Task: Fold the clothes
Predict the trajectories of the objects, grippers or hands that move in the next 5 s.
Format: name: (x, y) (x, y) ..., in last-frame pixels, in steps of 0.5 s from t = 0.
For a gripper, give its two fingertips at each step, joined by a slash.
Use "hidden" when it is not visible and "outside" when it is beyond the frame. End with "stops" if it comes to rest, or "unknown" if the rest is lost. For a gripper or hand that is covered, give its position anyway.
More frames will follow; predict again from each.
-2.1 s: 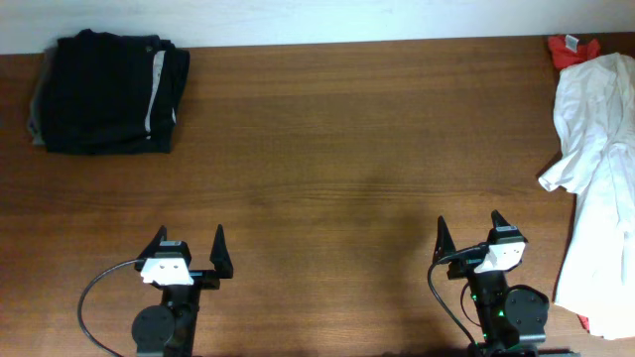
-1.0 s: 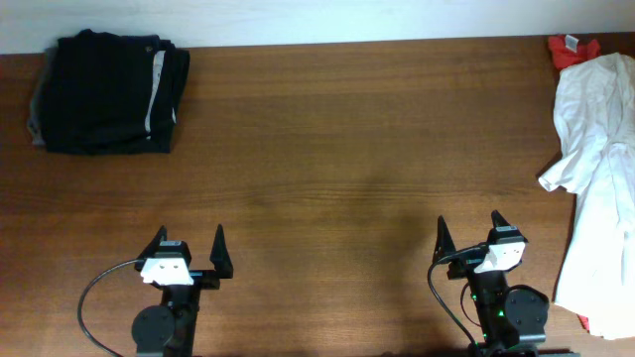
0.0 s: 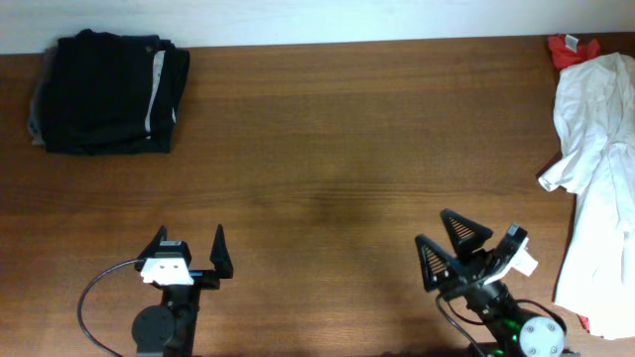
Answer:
white printed T-shirt: (601, 193) (601, 193) (601, 193) (601, 193) (601, 193) (601, 193) (601, 193) (601, 193) (602, 188) (580, 178) (498, 171)
robot's right gripper: (421, 236)/(445, 211) (466, 133)/(515, 147) (530, 131)/(584, 144) (542, 160)/(585, 184) (534, 169)/(566, 188) (532, 172)/(560, 189) (531, 171)/(561, 189) (530, 174)/(557, 190) (541, 175)/(541, 175) (555, 60)/(555, 60) (276, 87)/(279, 86)

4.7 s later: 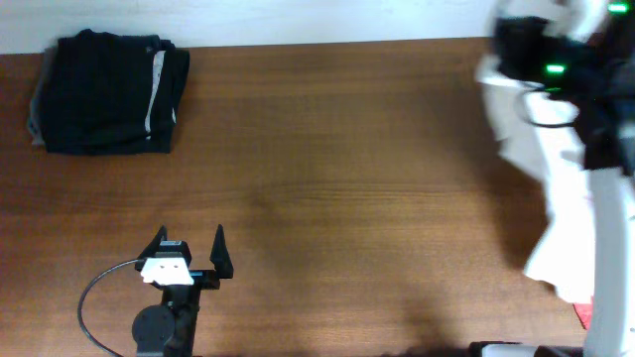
white printed T-shirt: (558, 174) (458, 169) (359, 165) (319, 164) (319, 164) (319, 164) (323, 171) (327, 179) (331, 186) stops
robot's left gripper: (167, 227)/(220, 226) (167, 227)/(220, 226) (167, 227)/(220, 226) (167, 227)/(220, 227) (167, 227)/(220, 227) (167, 227)/(220, 227) (167, 227)/(220, 227) (167, 227)/(220, 227) (167, 227)/(220, 227) (215, 225)/(257, 242) (193, 200)/(242, 205)
robot's right gripper: (468, 22)/(469, 22) (217, 158)/(251, 146) (365, 143)/(414, 152) (374, 215)/(422, 222) (367, 240)/(407, 249) (363, 245)/(403, 249) (382, 243)/(383, 244) (413, 250)/(413, 250) (440, 243)/(440, 243) stops

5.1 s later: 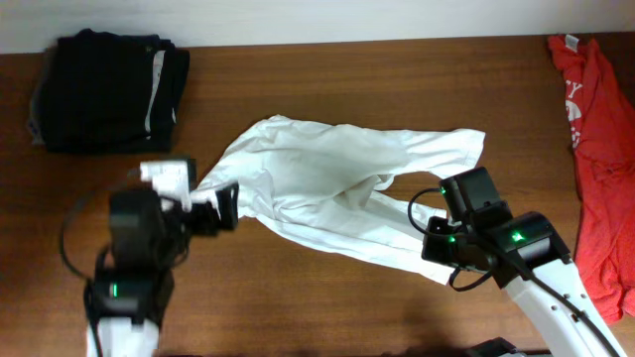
white printed T-shirt: (331, 186) (331, 186) (331, 186) (332, 187) (313, 226) (305, 244) (304, 239) (303, 234) stops
robot's left gripper: (186, 185)/(236, 186) (172, 188)/(216, 178) (180, 205)/(222, 195) (205, 203)/(205, 203) (170, 172)/(170, 172) (142, 207)/(142, 207) (167, 183)/(167, 183) (173, 191)/(173, 191) (174, 198)/(174, 198) stops
robot's right gripper: (437, 246)/(437, 246) (437, 246)/(437, 246) (436, 245)/(437, 246) (437, 245)/(437, 245) (468, 207)/(468, 207) (499, 196)/(500, 196) (416, 156)/(471, 159) (396, 215)/(448, 212) (390, 285)/(415, 286) (386, 294)/(408, 295) (382, 286)/(404, 288)

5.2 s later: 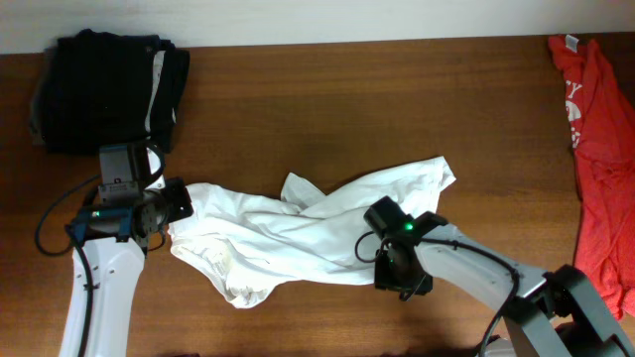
white printed T-shirt: (306, 234) (306, 232) (309, 229) (316, 226) (312, 235) (281, 234) (307, 176) (322, 145) (325, 161) (334, 194) (342, 235)
robot's left gripper: (174, 199)/(174, 199) (176, 196)/(176, 196) (139, 167)/(139, 167) (76, 189)/(76, 189) (12, 241)/(12, 241) outside (135, 59)/(135, 59) (184, 97)/(184, 97) (178, 90)/(178, 90) (144, 122)/(144, 122) (125, 256)/(125, 256)
robot's right gripper: (384, 284)/(406, 286) (398, 281)/(398, 281) (445, 192)/(445, 192) (535, 157)/(535, 157) (555, 168)/(556, 168) (588, 100)/(589, 100) (495, 42)/(496, 42) (475, 71)/(475, 72) (479, 83)/(479, 83) (536, 102)/(537, 102) (574, 240)/(574, 240)

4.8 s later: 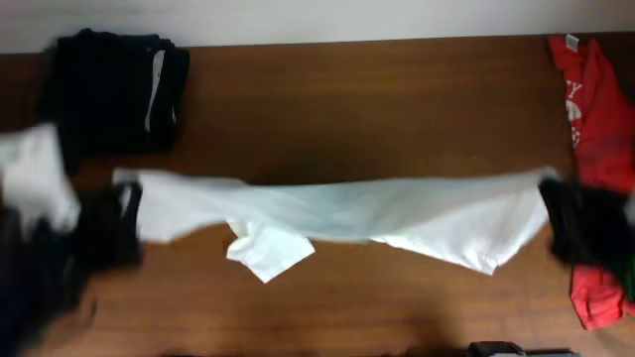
white printed T-shirt: (340, 215) (345, 275) (334, 128) (340, 55) (331, 109) (321, 163) (326, 187) (334, 204) (338, 210) stops
robot's left gripper: (141, 183)/(141, 183) (139, 122)/(139, 122) outside (154, 37)/(154, 37) (198, 153)/(198, 153) (180, 176)/(180, 176) (204, 224)/(204, 224) (196, 250)/(196, 250) (212, 226)/(212, 226) (219, 187)/(219, 187) (209, 184)/(212, 183)
robot's right gripper: (545, 185)/(546, 185) (565, 116)/(566, 117) outside (568, 63)/(569, 64) (469, 144)/(469, 144) (498, 192)/(499, 192) (507, 249)/(507, 249) (487, 294)/(487, 294) (510, 294)/(510, 294) (503, 301)/(503, 301) (485, 319)/(485, 319)

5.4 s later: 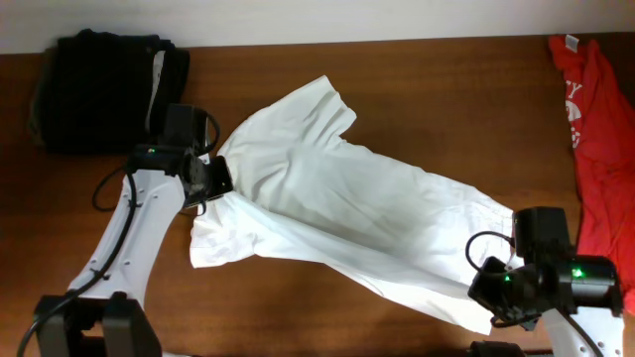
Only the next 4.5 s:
white printed T-shirt: (340, 210) (340, 210) (340, 210) (340, 210) (340, 210) (339, 210) (335, 211) (314, 211) (319, 213) (319, 213)
robot's left gripper: (214, 189)/(217, 188) (214, 173)/(219, 172) (206, 170)/(227, 162) (164, 218)/(206, 200) (206, 214)/(206, 214) (220, 220)/(220, 220) (208, 216)/(208, 216) (167, 247)/(167, 247) (146, 245)/(146, 245) (157, 245)/(171, 232)
robot's right gripper: (481, 297)/(482, 297) (476, 276)/(477, 277) (478, 257)/(488, 265) (453, 244)/(494, 275) (433, 254)/(442, 258) (420, 276)/(434, 283) (404, 266)/(434, 283) (406, 255)/(424, 266) (425, 225)/(464, 238) (460, 256)/(460, 256)

